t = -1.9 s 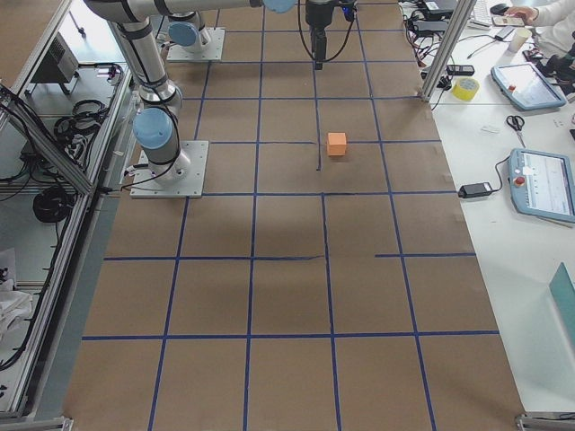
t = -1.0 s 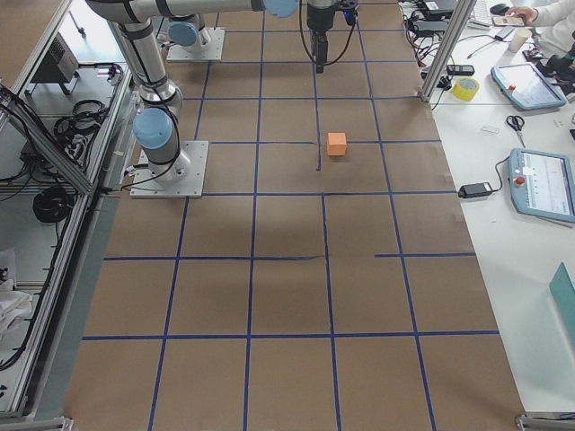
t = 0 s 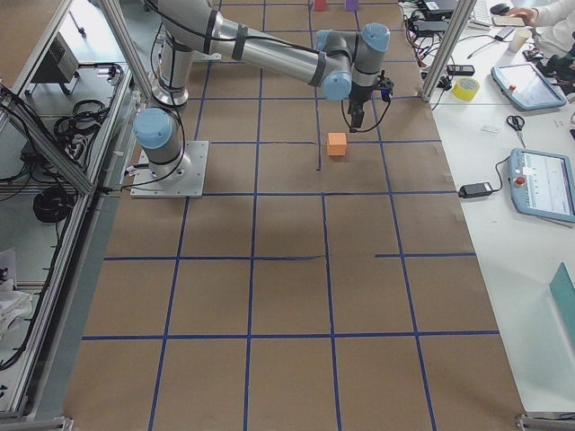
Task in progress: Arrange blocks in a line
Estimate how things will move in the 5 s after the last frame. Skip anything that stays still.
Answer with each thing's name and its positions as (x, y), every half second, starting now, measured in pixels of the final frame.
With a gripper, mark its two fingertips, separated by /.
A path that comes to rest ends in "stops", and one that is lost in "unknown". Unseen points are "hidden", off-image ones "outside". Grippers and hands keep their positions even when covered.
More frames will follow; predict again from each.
orange block: (336, 144) (336, 144) (336, 144) (337, 138) (340, 110) (338, 92) (333, 85) stops
robot's right gripper: (350, 114)/(352, 131) (349, 127)/(349, 145) (337, 134)/(338, 150) (340, 137)/(341, 147) (347, 106)/(347, 116) (337, 82)/(337, 91) (333, 81)/(334, 89) stops

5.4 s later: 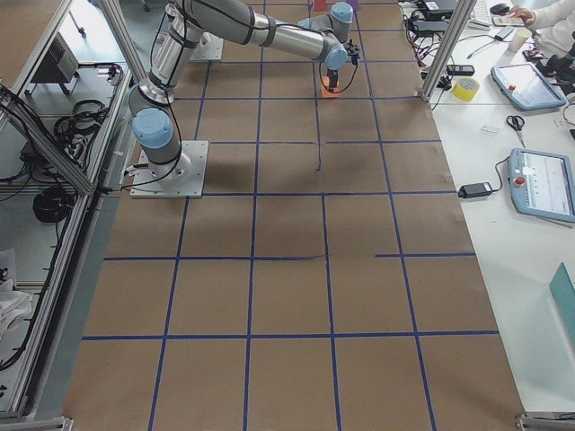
orange block: (330, 86) (330, 86) (330, 86) (330, 86) (330, 86) (330, 86) (330, 86) (330, 86) (330, 86) (330, 86) (335, 70)
robot's left gripper: outside outside outside outside outside outside (339, 19)/(343, 30) (339, 58)/(341, 71) (336, 74)/(337, 87) (334, 78)/(336, 90) (335, 76)/(338, 84)
robot's right gripper: (330, 76)/(331, 90) (336, 69)/(337, 84) (335, 62)/(335, 79) (308, 43)/(310, 60) (313, 48)/(315, 66) (322, 49)/(323, 67) stops

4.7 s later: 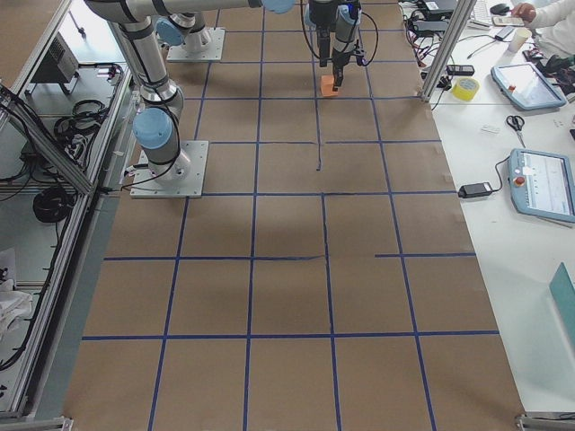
orange block: (330, 85) (340, 57) (351, 28) hidden hidden hidden hidden hidden hidden hidden hidden
robot's left gripper: (334, 80)/(335, 89) (341, 65)/(344, 72) (355, 25)/(359, 30) outside/(353, 4) outside outside outside outside/(338, 1) (338, 2)/(338, 6) (338, 2)/(338, 7) outside/(340, 0)

